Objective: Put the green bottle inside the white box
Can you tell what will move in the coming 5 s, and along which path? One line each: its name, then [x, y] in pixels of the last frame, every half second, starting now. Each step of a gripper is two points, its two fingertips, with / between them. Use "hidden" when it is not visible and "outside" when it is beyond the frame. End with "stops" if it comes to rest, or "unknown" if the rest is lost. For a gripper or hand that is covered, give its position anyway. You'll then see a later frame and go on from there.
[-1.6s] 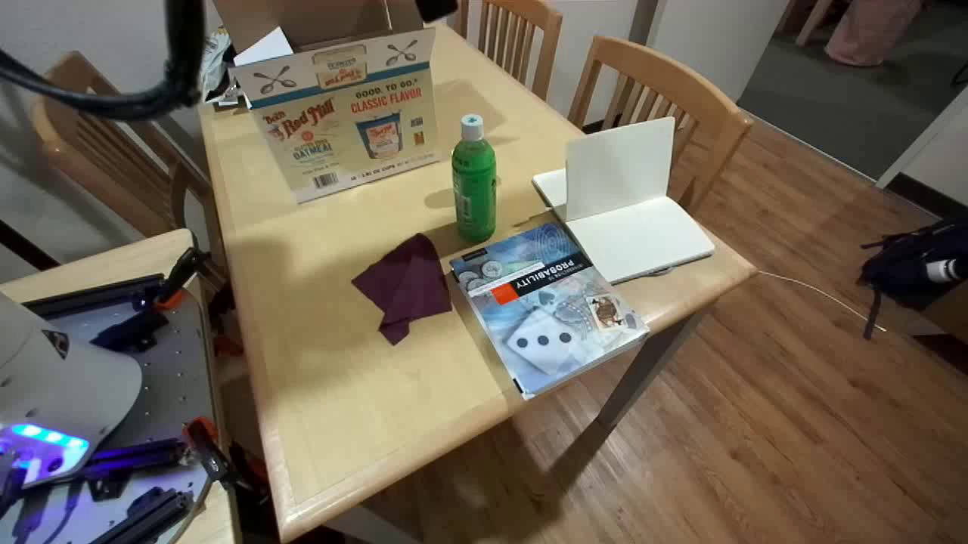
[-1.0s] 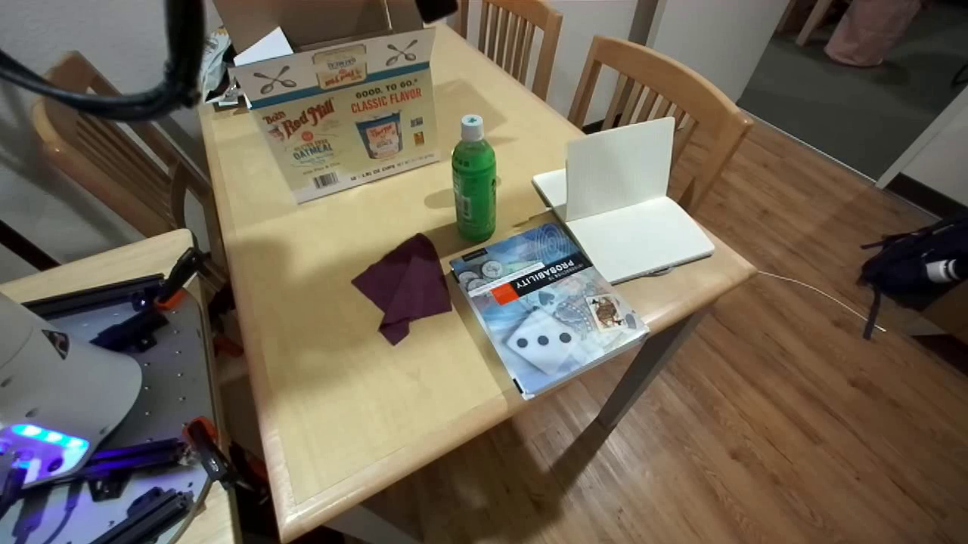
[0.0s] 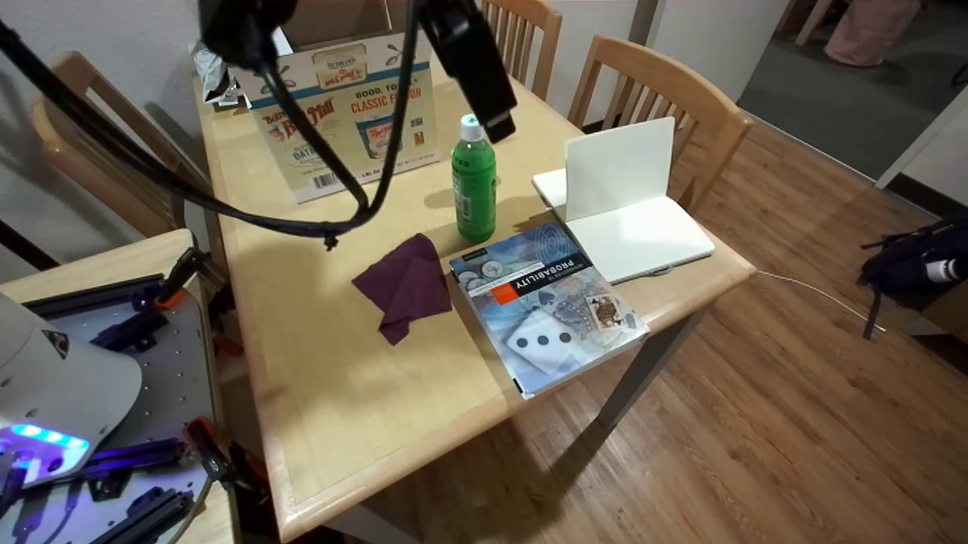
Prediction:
gripper: [501, 133]/[466, 68] [465, 167]/[435, 104] [469, 191]/[437, 139] [454, 201]/[419, 160] [467, 155]/[429, 119] [452, 160]/[415, 126] [453, 164]/[416, 130] [480, 170]/[439, 139] [504, 170]/[460, 143] [503, 169]/[460, 143] [513, 153]/[467, 130]

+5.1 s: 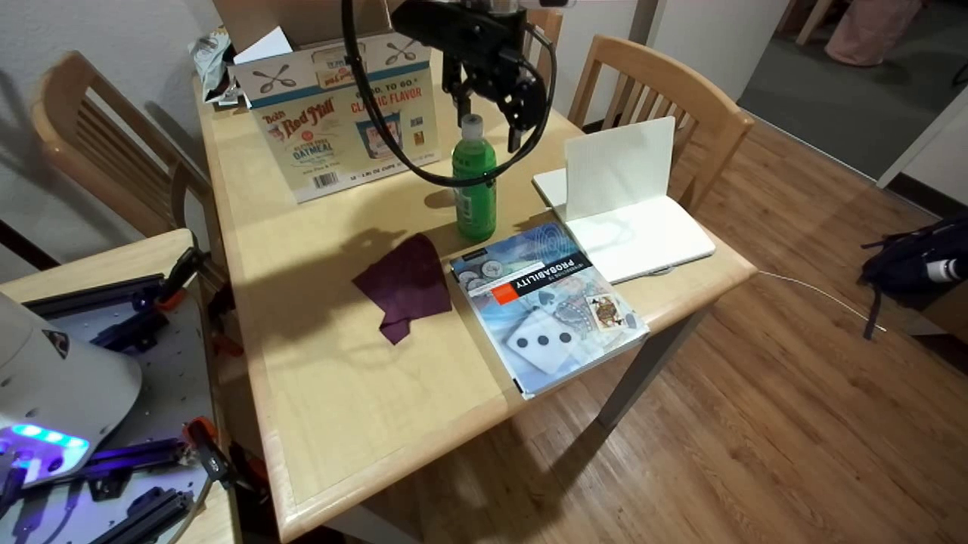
green bottle: [473, 180] [473, 180] [473, 180] [473, 180] [473, 180] [473, 180] [473, 178] [472, 175] [474, 171] [491, 147] [508, 110]
gripper: [512, 150]/[467, 127] [506, 130]/[462, 107] [493, 122]/[452, 98] [477, 143]/[439, 115] [470, 154]/[433, 125] [470, 158]/[433, 129] [473, 151]/[446, 132] [470, 144]/[457, 135] [472, 141]/[458, 132] [487, 111]/[472, 105] [513, 68]/[496, 66]

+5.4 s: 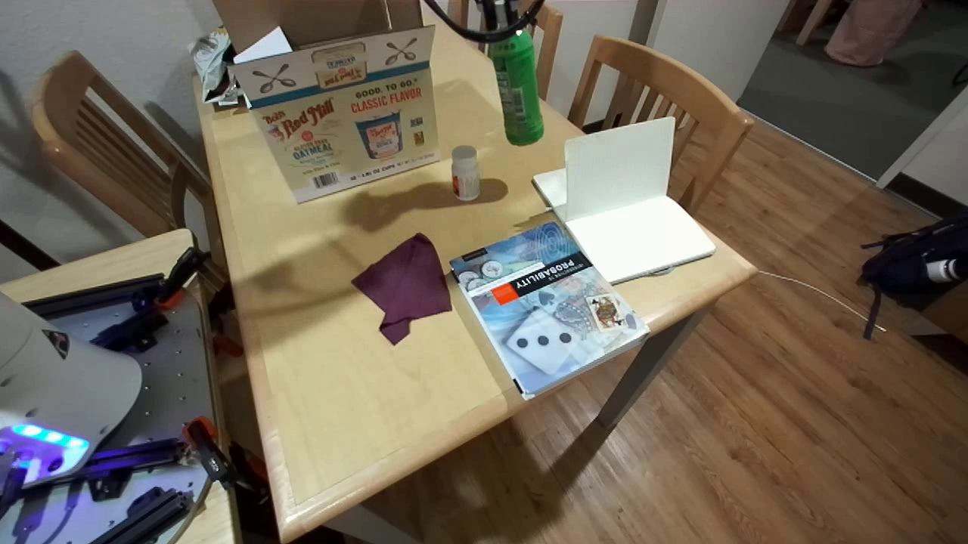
green bottle: [514, 80] [490, 43] [463, 18] [446, 5] hidden hidden hidden hidden hidden hidden [346, 19]
gripper: [514, 28]/[496, 29] outside outside outside outside outside outside outside outside outside outside

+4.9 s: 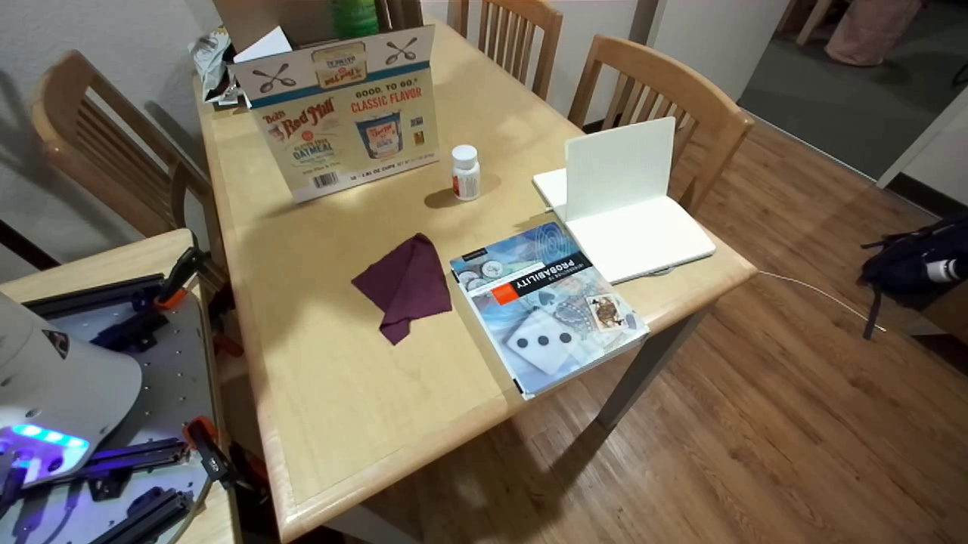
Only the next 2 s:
green bottle: [352, 6] [328, 54] hidden hidden hidden
gripper: outside [310, 7]/outside [283, 86]/[272, 77] [277, 106]/[258, 92] [277, 106]/[257, 91]

